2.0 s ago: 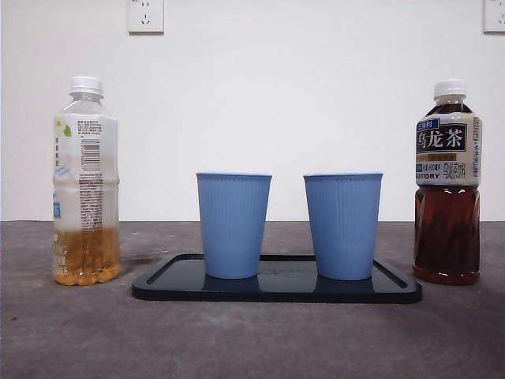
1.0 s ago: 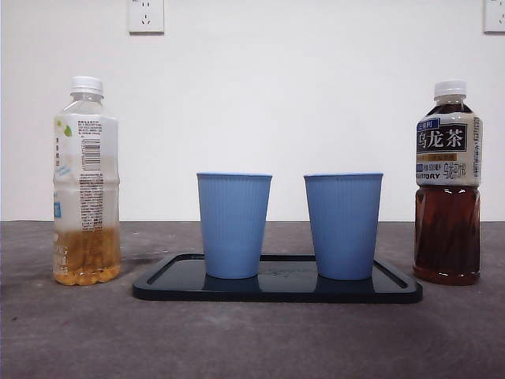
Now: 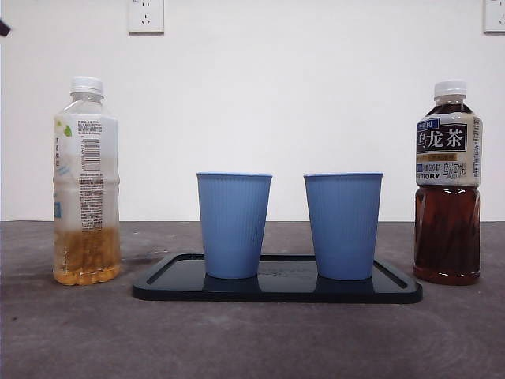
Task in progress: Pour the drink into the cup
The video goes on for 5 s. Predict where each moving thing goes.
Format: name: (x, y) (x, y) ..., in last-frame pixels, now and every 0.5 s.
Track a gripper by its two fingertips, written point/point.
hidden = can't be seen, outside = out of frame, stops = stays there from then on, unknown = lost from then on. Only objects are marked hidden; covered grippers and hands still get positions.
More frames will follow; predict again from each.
dark oolong tea bottle: (448, 183) (448, 183) (448, 183) (448, 183) (448, 183) (447, 183) (463, 174) (468, 129) (449, 138) (447, 138) (448, 133)
left gripper: (54, 0)/(9, 32) (47, 0)/(3, 42) (48, 0)/(3, 49) (50, 0)/(6, 49) (55, 0)/(11, 48) (55, 0)/(11, 48) (56, 1)/(12, 50) (63, 6)/(15, 62) (64, 5)/(16, 59) (69, 0)/(23, 52) (69, 0)/(23, 52)
right gripper: outside outside (456, 81)/(503, 106) (417, 146)/(486, 164) (403, 172)/(470, 184) (413, 174)/(449, 182) (433, 170)/(464, 173) (464, 151)/(481, 139) (456, 168)/(457, 152) (461, 169)/(453, 152) (444, 159)/(454, 146)

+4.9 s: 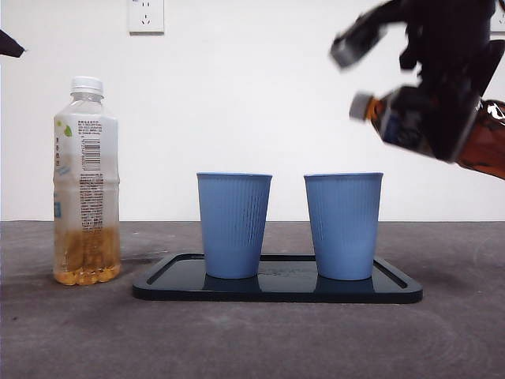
dark oolong tea bottle: (447, 132) (456, 142) (449, 162) (444, 179) (447, 183) stops
white-labelled yellow tea bottle: (86, 182) (86, 182) (86, 182) (86, 182) (86, 182) (86, 182) (86, 182) (86, 182) (87, 182) (92, 182) (112, 166)
left gripper: (69, 0)/(23, 52) (69, 0)/(23, 53) (74, 14)/(25, 70) (76, 20)/(27, 77) (73, 27)/(21, 82) (72, 76)/(13, 117) (88, 155)/(26, 176) (115, 165)/(61, 181) (123, 165)/(86, 175) (127, 167)/(100, 174) (152, 154)/(123, 156)
right gripper: (446, 161)/(453, 146) (430, 144)/(459, 144) (417, 156)/(452, 159) (410, 172)/(447, 175) (411, 159)/(466, 166) (435, 108)/(491, 123) outside outside outside outside outside

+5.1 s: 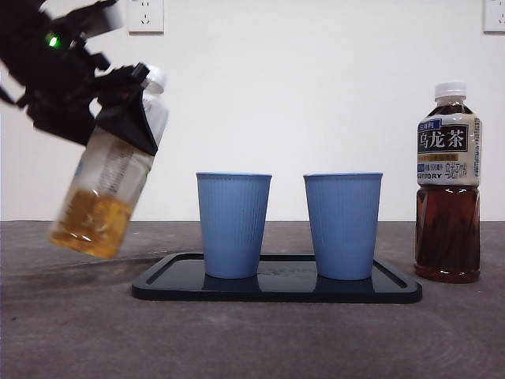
white-labelled yellow tea bottle: (115, 163) (91, 146) (93, 130) (111, 120) (128, 126) (130, 125) (123, 108) (106, 101) (101, 150) (102, 181) (95, 182)
left gripper: (155, 152)/(126, 154) (128, 156)/(106, 147) (123, 154)/(110, 141) (137, 148)/(133, 134) (132, 159)/(139, 144) (121, 160)/(135, 145) (132, 137)/(133, 123) (144, 112)/(120, 102) (136, 147)/(103, 146) (139, 171)/(96, 173) (134, 159)/(60, 162)

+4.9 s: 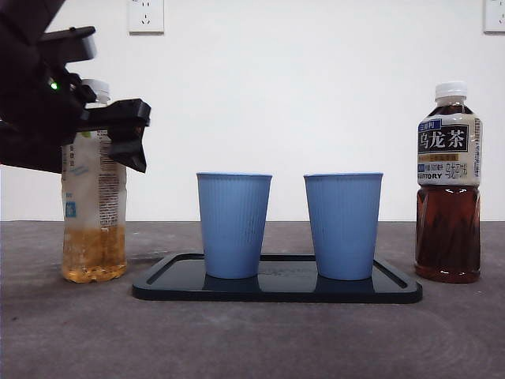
left gripper: (145, 171)/(74, 171) (89, 114)/(7, 125) (83, 0)/(19, 18) outside outside (71, 0)/(13, 3) outside outside outside outside outside

